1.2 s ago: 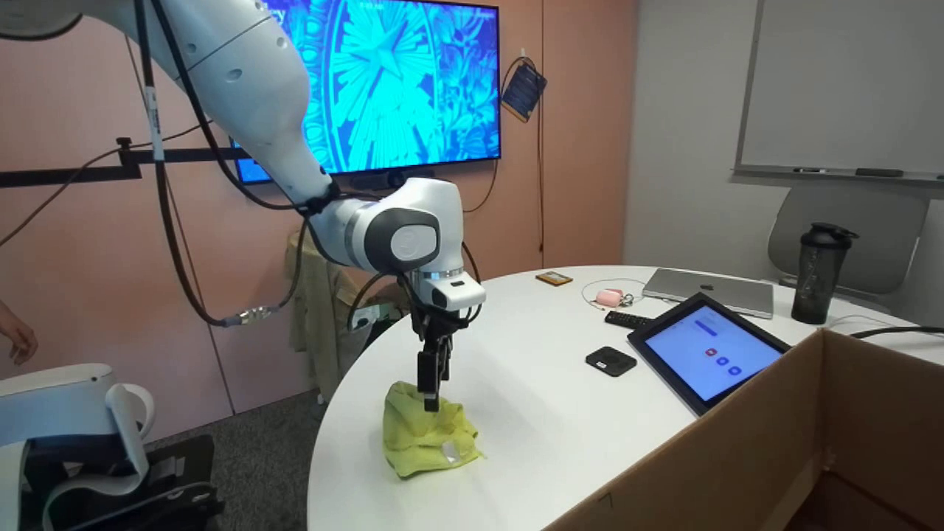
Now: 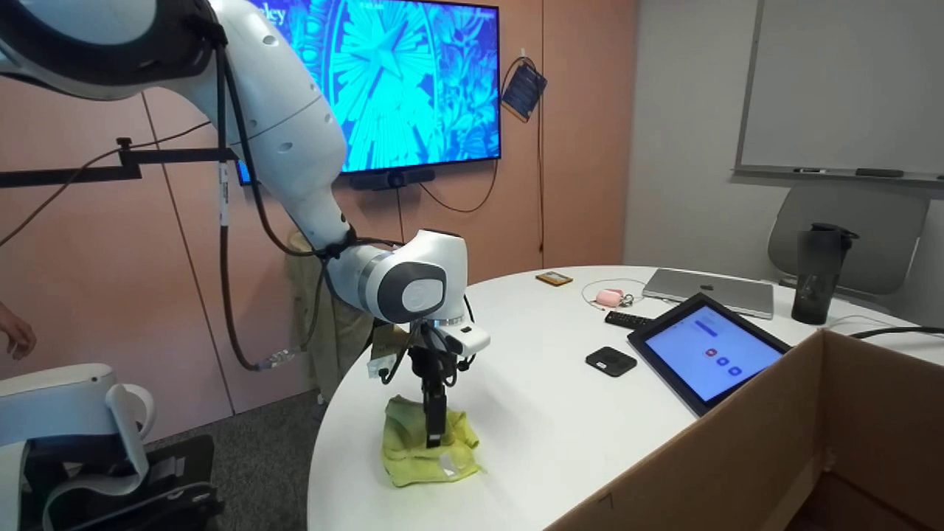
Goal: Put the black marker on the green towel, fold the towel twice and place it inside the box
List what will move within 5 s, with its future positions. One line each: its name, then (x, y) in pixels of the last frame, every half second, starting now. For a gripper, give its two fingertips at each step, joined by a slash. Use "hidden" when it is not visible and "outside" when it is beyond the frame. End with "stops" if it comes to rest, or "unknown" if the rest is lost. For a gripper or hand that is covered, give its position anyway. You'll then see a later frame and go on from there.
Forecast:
green towel: (428, 442) (428, 445) (430, 441) (445, 415) (486, 362) (584, 331) (705, 318) (835, 372) (903, 460) hidden hidden
gripper: (434, 448)/(429, 418) (434, 455)/(431, 431) (437, 446)/(436, 440) (443, 416)/(443, 415) (489, 358)/(488, 358) (581, 320)/(580, 319) (713, 303)/(712, 302) (864, 362)/(864, 360) outside outside (873, 388)/(877, 323)

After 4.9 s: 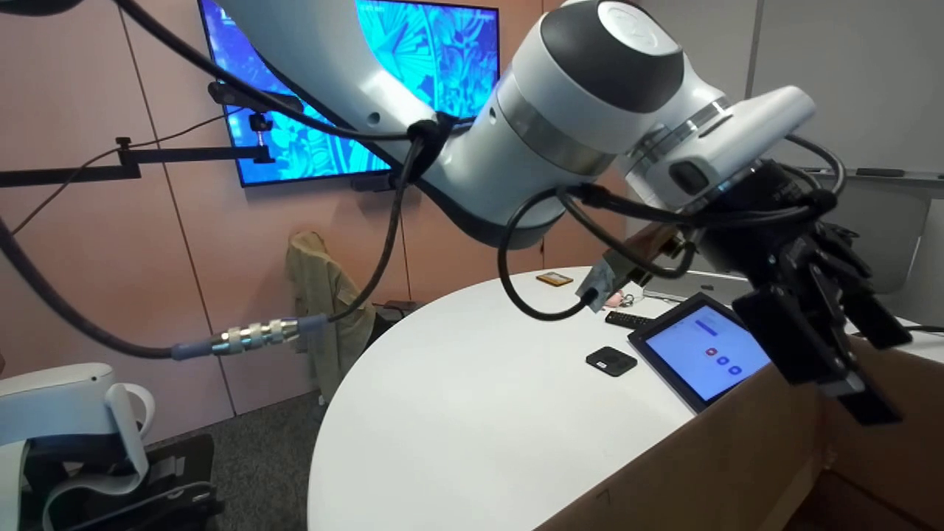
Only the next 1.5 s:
gripper: (891, 418)/(899, 347) (670, 262)/(672, 226) (506, 245)/(511, 217) (433, 237)/(432, 218)

